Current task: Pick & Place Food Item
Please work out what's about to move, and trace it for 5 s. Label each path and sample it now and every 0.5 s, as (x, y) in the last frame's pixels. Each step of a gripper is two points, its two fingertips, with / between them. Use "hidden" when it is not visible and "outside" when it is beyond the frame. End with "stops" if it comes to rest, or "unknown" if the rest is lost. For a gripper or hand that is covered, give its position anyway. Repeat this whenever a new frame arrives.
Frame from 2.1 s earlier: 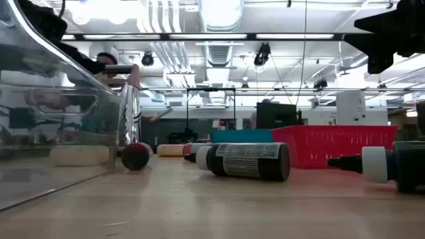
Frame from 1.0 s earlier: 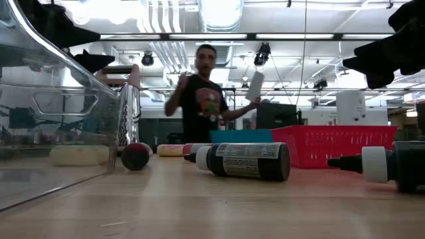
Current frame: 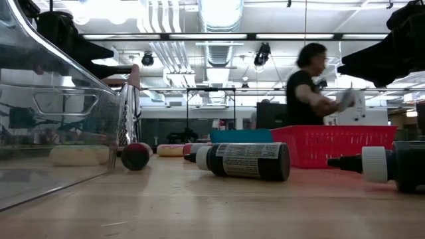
robot's left gripper: (120, 71)/(114, 56) (119, 71)/(115, 57) (120, 70)/(115, 56) (121, 74)/(115, 61) (122, 78)/(117, 66) stops
robot's right gripper: (342, 61)/(337, 70) (342, 60)/(337, 71) (342, 60)/(337, 71) (347, 64)/(337, 75) (343, 63)/(328, 70) outside/(414, 92) outside outside outside/(416, 138) outside/(422, 155) outside

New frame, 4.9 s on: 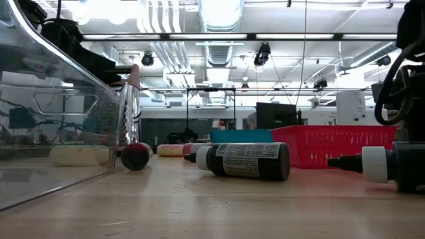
chocolate-frosted donut: hidden (411, 143) hidden (400, 127) (352, 81) (325, 55) (313, 42) (307, 39) (312, 44) (314, 46) (314, 59)
robot's left gripper: (121, 79)/(116, 67) (121, 79)/(116, 67) (121, 79)/(116, 67) (121, 79)/(116, 67) (121, 79)/(116, 67) (121, 79)/(116, 67) (121, 79)/(116, 67) (126, 54)/(113, 36) (159, 47)/(152, 34) (162, 53)/(158, 44) (162, 54)/(158, 45)
robot's right gripper: outside outside outside (403, 137)/(403, 137) (347, 83)/(347, 83) (305, 36)/(305, 36) (300, 27)/(300, 27) (305, 39)/(305, 39) (310, 39)/(310, 40) (312, 42)/(312, 42) (310, 59)/(310, 59)

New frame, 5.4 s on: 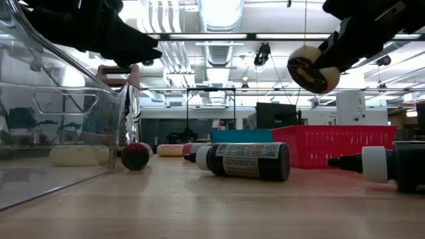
chocolate-frosted donut: (313, 70) (317, 98) (318, 120) (320, 133) (320, 135) (320, 136) (319, 138) (320, 142) (321, 147) (321, 152) (321, 153)
robot's left gripper: (162, 55)/(158, 45) (162, 55)/(158, 46) (162, 56)/(158, 47) (162, 56)/(158, 47) (162, 57)/(158, 48) (162, 57)/(158, 48) (162, 57)/(158, 48) (162, 57)/(158, 48) (159, 66)/(156, 58) (147, 80)/(146, 73) (122, 97)/(119, 93)
robot's right gripper: (314, 69)/(314, 70) (328, 105)/(327, 105) (322, 127)/(321, 127) (323, 137)/(322, 137) (323, 138)/(323, 138) (322, 138)/(322, 138) (325, 138)/(320, 139) (326, 135)/(313, 137) (278, 104)/(272, 105) (243, 20)/(239, 29) outside

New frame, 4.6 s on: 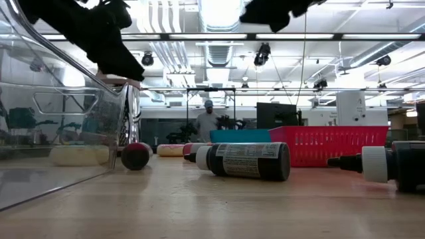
yellow drizzled donut: (79, 155) (79, 155) (79, 155) (79, 155) (79, 155) (81, 155) (99, 139) (126, 112) (159, 77) (185, 55) (195, 55)
robot's left gripper: (143, 80)/(143, 74) (118, 104)/(113, 100) (94, 135)/(86, 135) (98, 147)/(89, 149) (101, 158)/(90, 162) (98, 158)/(96, 159) (104, 150)/(104, 150) (131, 111)/(131, 111) (177, 64)/(177, 64) (180, 51)/(180, 51) (193, 53)/(193, 53)
robot's right gripper: (247, 7)/(241, 18) outside outside outside outside outside outside outside outside (236, 19)/(238, 32) (225, 28)/(227, 40)

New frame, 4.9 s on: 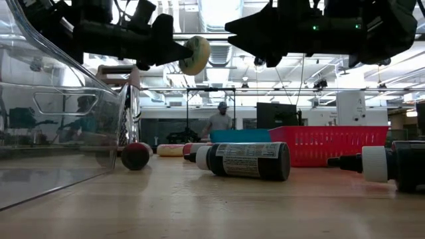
yellow drizzled donut: (195, 56) (196, 50) (208, 48) (218, 48) (222, 47) (222, 46) (223, 45) (223, 44) (223, 46) (230, 56) (264, 78)
robot's left gripper: (192, 54)/(192, 54) (193, 52)/(194, 52) (202, 39)/(202, 39) (220, 45)/(220, 45) (220, 45)/(220, 45) (220, 43)/(220, 43) (220, 43)/(220, 43) (221, 42)/(221, 42) (211, 36)/(214, 34) (178, 32)/(179, 29) (171, 44)/(172, 41)
robot's right gripper: (225, 28)/(227, 40) (226, 27)/(228, 39) (225, 33)/(227, 44) (224, 33)/(227, 45) (224, 43)/(228, 53) (224, 44)/(228, 53) (225, 46)/(226, 47) (225, 45)/(225, 45) (225, 49)/(225, 49) (228, 60)/(228, 60) (274, 79)/(274, 79)

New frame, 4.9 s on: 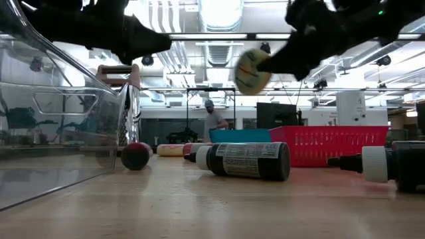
yellow drizzled donut: (253, 72) (310, 102) (329, 121) (321, 118) (318, 119) stops
robot's right gripper: (259, 72)/(259, 72) (318, 98)/(318, 98) (339, 125)/(339, 125) (328, 109)/(326, 111) (330, 104)/(325, 110) (314, 85)/(309, 94) (294, 56)/(285, 75) (296, 76)/(283, 91) outside/(409, 89) outside outside

